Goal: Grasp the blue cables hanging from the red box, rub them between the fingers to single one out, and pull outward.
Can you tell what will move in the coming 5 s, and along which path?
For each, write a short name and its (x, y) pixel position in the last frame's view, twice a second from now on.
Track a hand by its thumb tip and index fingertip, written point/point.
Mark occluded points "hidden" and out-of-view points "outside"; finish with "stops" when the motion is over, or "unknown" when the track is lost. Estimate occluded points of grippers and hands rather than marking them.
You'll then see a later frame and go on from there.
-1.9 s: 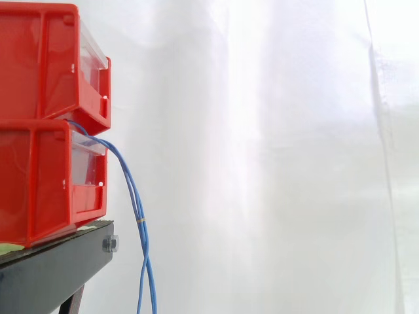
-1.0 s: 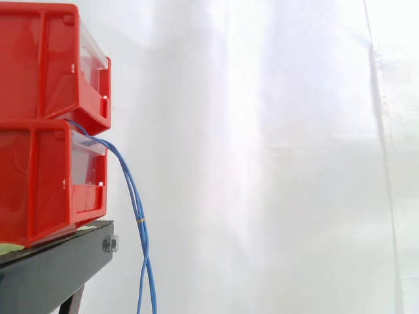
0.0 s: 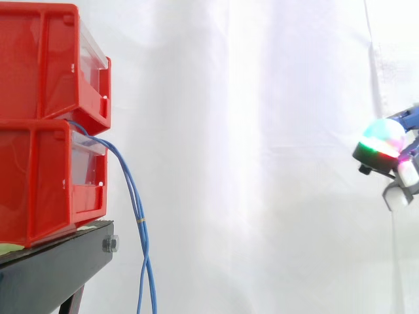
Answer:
five-fingered robot hand: (418, 49)/(376, 139) (397, 75)/(329, 158) (353, 101)/(283, 177) (308, 114)/(246, 184) (266, 130)/(207, 196) (238, 133)/(181, 200) (232, 136)/(177, 203) (232, 145)/(179, 211) (221, 170)/(169, 234) (171, 219)/(127, 281) (156, 215)/(126, 254)

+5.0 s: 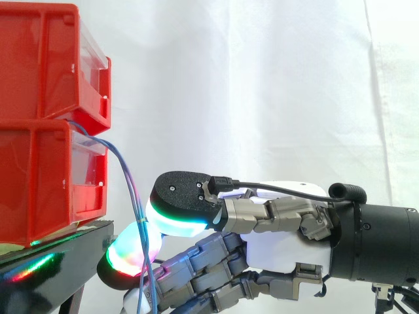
blue cable: (138, 204) (138, 204) (138, 205) (137, 207) (141, 206) (160, 204) (183, 201) (192, 200) (198, 197) (204, 194) (208, 191)
blue cable: (137, 199) (137, 199) (137, 199) (136, 200) (140, 201) (158, 199) (178, 197) (187, 195) (193, 192) (198, 189) (202, 186)
blue cable: (135, 207) (135, 207) (134, 207) (133, 207) (137, 206) (157, 203) (178, 200) (182, 202) (189, 197) (197, 192) (200, 190)
small yellow tie: (141, 220) (140, 221) (139, 221) hidden hidden hidden hidden (201, 216) (206, 209) (210, 201) (211, 196)
five-fingered robot hand: (156, 215)/(126, 254) (155, 215)/(122, 255) (152, 217)/(118, 255) (146, 229)/(120, 255) (150, 226)/(125, 251) (172, 213)/(148, 239) (205, 224)/(178, 236) (221, 230)/(187, 239) (224, 212)/(193, 228) (224, 195)/(199, 218) (223, 186)/(204, 214)

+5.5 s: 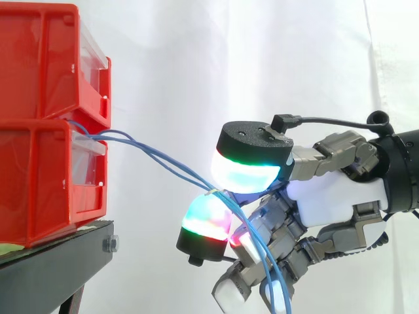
small yellow tie: (213, 191) (211, 188) (213, 186) (211, 190) (210, 195) (209, 198) (208, 198) (208, 200) (207, 200) (207, 199) (210, 194)
five-fingered robot hand: (223, 176)/(208, 209) (224, 181)/(209, 204) (235, 198)/(209, 203) (214, 164)/(207, 205) (217, 182)/(207, 205) (227, 182)/(205, 204) (217, 182)/(205, 203) (213, 183)/(204, 204) (218, 174)/(203, 204) (225, 174)/(203, 203) (221, 176)/(209, 200)

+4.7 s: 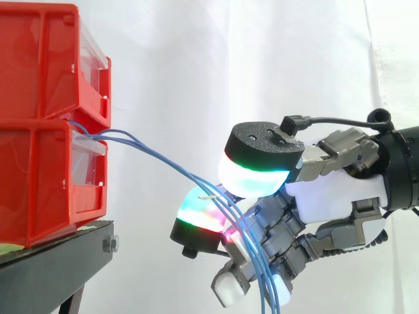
blue cable: (209, 184) (217, 181) (214, 179) (213, 179) (213, 181) (215, 181) (214, 183) (216, 182) (218, 182) stops
blue cable: (200, 184) (207, 187) (206, 182) (201, 182) (136, 198) (143, 198) stops
blue cable: (198, 183) (205, 186) (202, 180) (195, 178) (136, 204) (144, 204) stops
small yellow tie: (208, 197) (212, 192) (211, 190) (208, 195) (128, 261) (145, 257) stops
five-fingered robot hand: (230, 179)/(204, 201) (215, 175)/(213, 198) (214, 174)/(211, 197) (235, 196)/(207, 196) (215, 160)/(208, 197) (210, 166)/(209, 198) (207, 169)/(209, 199) (210, 165)/(211, 198) (213, 161)/(213, 197) (217, 162)/(215, 196) (218, 173)/(215, 194)

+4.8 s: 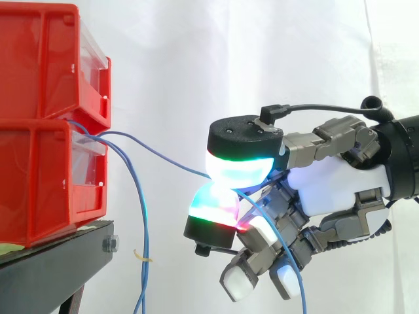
blue cable: (219, 181) (219, 181) (255, 138) (272, 122) (290, 106) (296, 99) stops
five-fingered robot hand: (218, 173)/(215, 195) (218, 171)/(215, 194) (249, 128)/(248, 150) (286, 113)/(279, 136) (323, 99)/(310, 122) (338, 94)/(322, 116) stops

